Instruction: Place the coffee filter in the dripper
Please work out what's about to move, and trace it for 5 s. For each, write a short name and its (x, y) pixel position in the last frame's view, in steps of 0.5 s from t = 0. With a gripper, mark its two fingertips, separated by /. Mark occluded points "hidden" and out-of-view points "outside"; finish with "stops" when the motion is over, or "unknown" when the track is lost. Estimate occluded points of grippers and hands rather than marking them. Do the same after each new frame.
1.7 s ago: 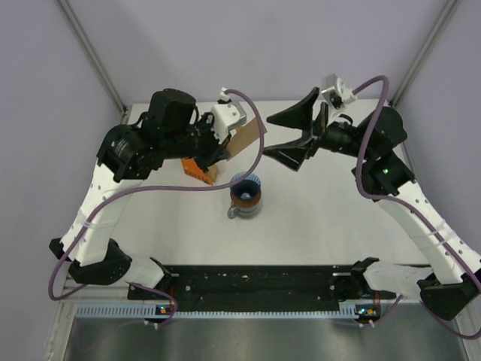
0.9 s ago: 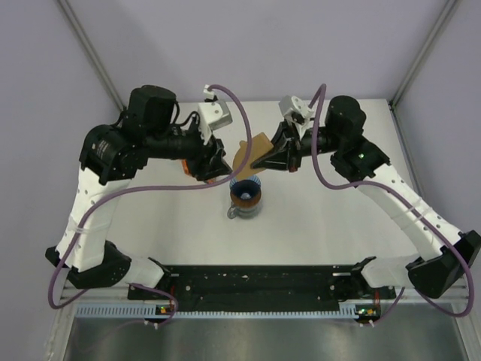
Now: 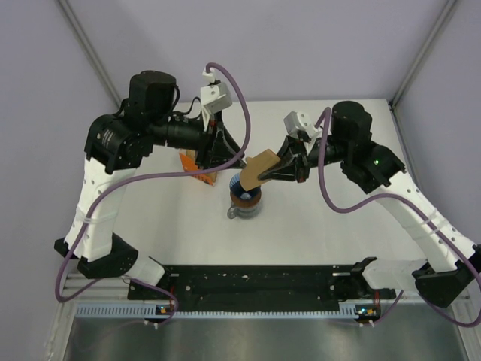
brown paper coffee filter: (259, 168) (259, 169) (259, 169) (260, 167) (260, 165) (261, 161) (259, 157) (258, 161) stops
robot's left gripper: (244, 155)/(245, 163) (248, 158)/(248, 158) (250, 158)/(250, 159) (252, 161)/(252, 164) (252, 160)/(253, 165) (252, 160)/(253, 165) (249, 160)/(250, 162) (242, 154)/(243, 156) (245, 156)/(245, 156) (245, 150)/(245, 150) (245, 149)/(245, 149)
robot's right gripper: (257, 177)/(257, 176) (257, 177)/(257, 176) (257, 176)/(257, 176) (257, 173)/(257, 173) (257, 171)/(257, 170) (256, 169)/(256, 169) (255, 166)/(255, 165) (256, 170)/(256, 170) stops

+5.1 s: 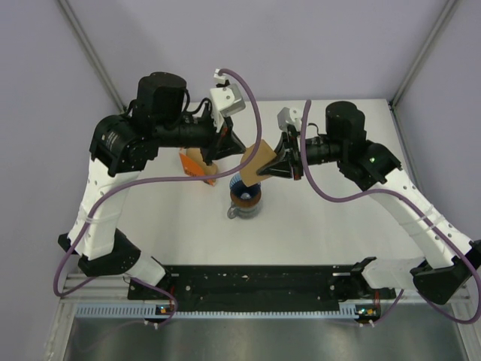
brown paper coffee filter: (257, 162) (258, 162) (259, 166) (260, 168) (261, 173) (264, 176) (265, 175) (265, 176) (265, 176) (264, 172) (264, 170)
robot's left gripper: (245, 149)/(245, 149) (246, 152)/(246, 152) (246, 150)/(246, 150) (242, 146)/(248, 165) (244, 152)/(246, 172) (251, 160)/(252, 166) (254, 164)/(254, 164) (255, 165)/(255, 167) (255, 164)/(255, 168) (252, 164)/(252, 168) (251, 163)/(251, 163)
robot's right gripper: (256, 172)/(256, 171) (256, 173)/(256, 172) (258, 174)/(258, 174) (258, 175)/(258, 175) (260, 180)/(260, 179) (263, 183)/(263, 183) (263, 183)/(263, 183) (263, 180)/(263, 180) (263, 178)/(263, 178) stops

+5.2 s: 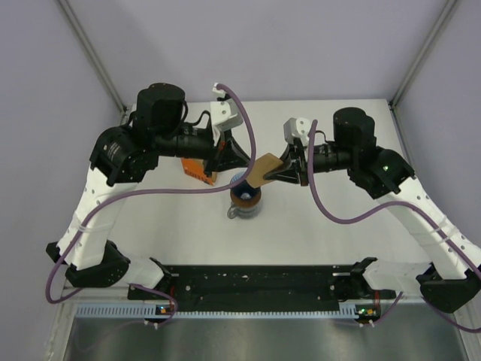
brown paper coffee filter: (264, 170) (265, 170) (265, 171) (270, 174) (277, 166) (279, 156) (278, 146) (276, 143) (273, 144) (267, 144) (251, 163)
robot's left gripper: (251, 163)/(251, 163) (253, 162)/(253, 162) (253, 160)/(253, 160) (247, 169)/(247, 169) (251, 149)/(252, 172) (256, 148)/(257, 163) (257, 149)/(257, 157) (249, 144)/(251, 170) (253, 149)/(254, 154) (252, 151)/(252, 151) (225, 169)/(225, 169)
robot's right gripper: (263, 176)/(263, 176) (263, 177)/(263, 177) (264, 178)/(264, 177) (267, 179)/(267, 178) (272, 174)/(272, 173) (270, 156)/(270, 155) (269, 152)/(269, 152) (273, 146)/(273, 146) (262, 149)/(262, 149) (256, 162)/(256, 140) (268, 158)/(272, 136)

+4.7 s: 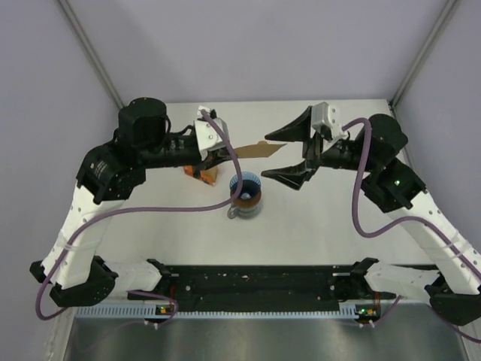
brown paper coffee filter: (257, 150) (247, 175) (247, 178) (247, 181) (247, 179) (247, 178) (247, 180) (248, 182) (247, 184) (246, 187) (246, 179)
robot's left gripper: (237, 155)/(237, 155) (222, 173)/(222, 173) (222, 175)/(222, 175) (223, 176)/(223, 176) (223, 176)/(223, 176) (223, 176)/(223, 176) (223, 176)/(223, 176) (223, 176)/(223, 176) (222, 175)/(222, 175) (222, 175)/(222, 175) (220, 172)/(220, 172)
robot's right gripper: (261, 171)/(265, 137) (259, 166)/(260, 148) (257, 183)/(255, 170) (251, 177)/(250, 177) (251, 176)/(251, 171) (253, 176)/(252, 170) (254, 178)/(254, 175) (254, 177)/(254, 177) (249, 180)/(249, 177) (249, 180)/(249, 176) (254, 184)/(254, 183)

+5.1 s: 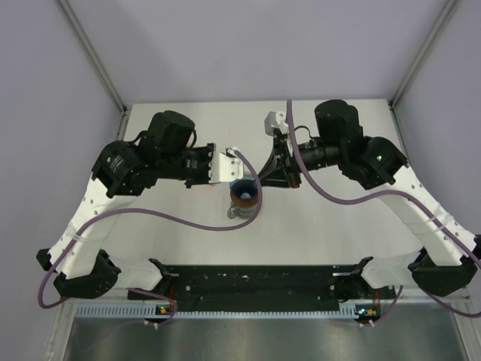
brown paper coffee filter: (247, 176) (247, 172) (247, 170) (246, 171) (245, 172) (243, 166) (238, 140) (227, 139) (224, 136) (221, 149) (221, 152)
robot's left gripper: (220, 171)/(220, 171) (221, 172)/(221, 172) (221, 173)/(221, 173) (221, 174)/(221, 174) (223, 176)/(223, 176) (217, 139)/(226, 159) (208, 138)/(221, 171) (234, 132)/(238, 157) (238, 152)/(238, 152) (234, 164)/(234, 164) (233, 166)/(233, 166)
robot's right gripper: (253, 184)/(253, 183) (255, 185)/(256, 172) (255, 185)/(257, 163) (253, 188)/(254, 162) (242, 179)/(242, 178) (250, 163)/(250, 163) (250, 140)/(251, 139) (236, 142)/(236, 142) (238, 165)/(236, 140) (252, 162)/(252, 155) (252, 160)/(252, 158)

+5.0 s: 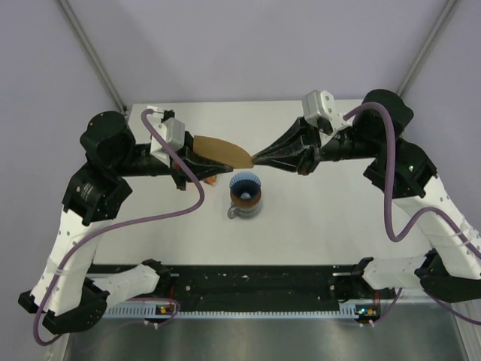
robot's left gripper: (233, 166)/(233, 166) (233, 168)/(233, 168) (232, 168)/(232, 168) (231, 159)/(231, 159) (228, 150)/(228, 150) (228, 153)/(228, 153) (228, 154)/(228, 154) (228, 154)/(228, 154) (228, 154)/(228, 154) stops
robot's right gripper: (251, 160)/(251, 158) (253, 160)/(252, 157) (251, 158)/(251, 158) (242, 160)/(242, 160) (241, 159)/(241, 158) (240, 158)/(240, 155) (240, 161)/(240, 156) (241, 163)/(240, 156) (241, 164)/(241, 156) (244, 167)/(244, 155) (248, 160)/(247, 156)

